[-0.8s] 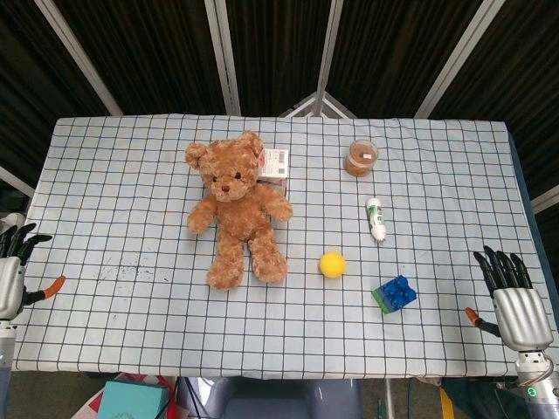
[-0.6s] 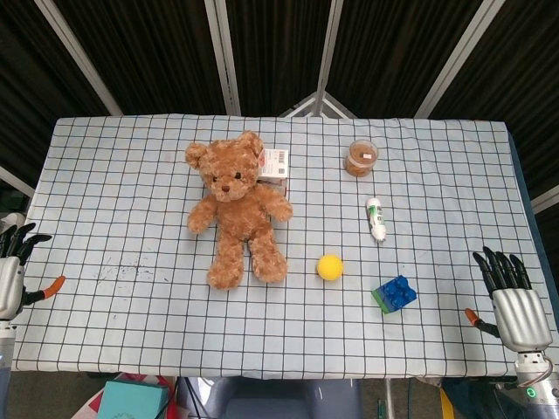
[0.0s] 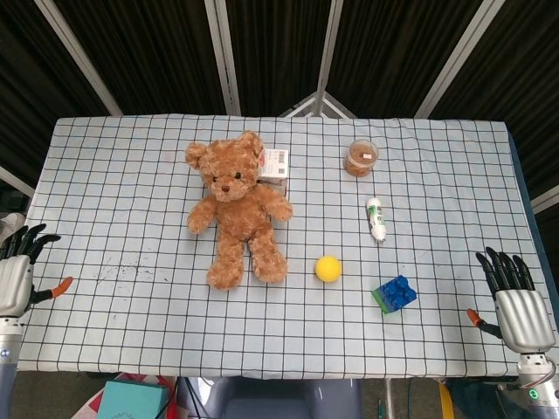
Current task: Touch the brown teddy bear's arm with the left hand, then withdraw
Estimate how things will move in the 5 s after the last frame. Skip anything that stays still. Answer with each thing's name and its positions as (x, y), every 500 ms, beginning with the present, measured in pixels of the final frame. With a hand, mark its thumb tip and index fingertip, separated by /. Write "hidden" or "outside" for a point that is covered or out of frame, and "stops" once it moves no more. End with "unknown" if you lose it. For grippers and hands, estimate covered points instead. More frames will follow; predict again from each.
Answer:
left robot hand: (71, 278)/(59, 237) (125, 268)/(113, 222) (177, 259)/(165, 210) (204, 251)/(193, 207) (207, 241)/(197, 206) (197, 226)/(192, 209) (197, 223)/(193, 209) (199, 223)/(195, 209) (202, 225)/(196, 210) stops

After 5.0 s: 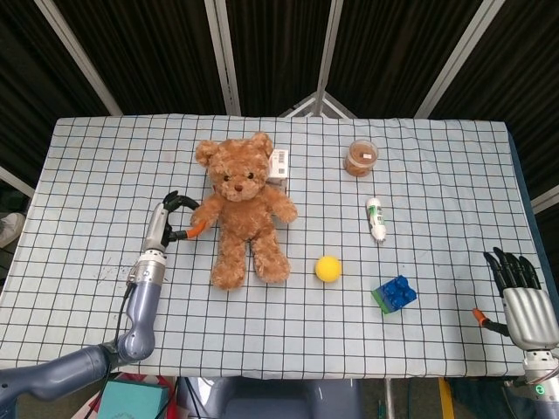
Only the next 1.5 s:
left robot hand: (205, 223)/(199, 207) (204, 229)/(191, 197) (185, 251)/(176, 207) (125, 273)/(118, 226)

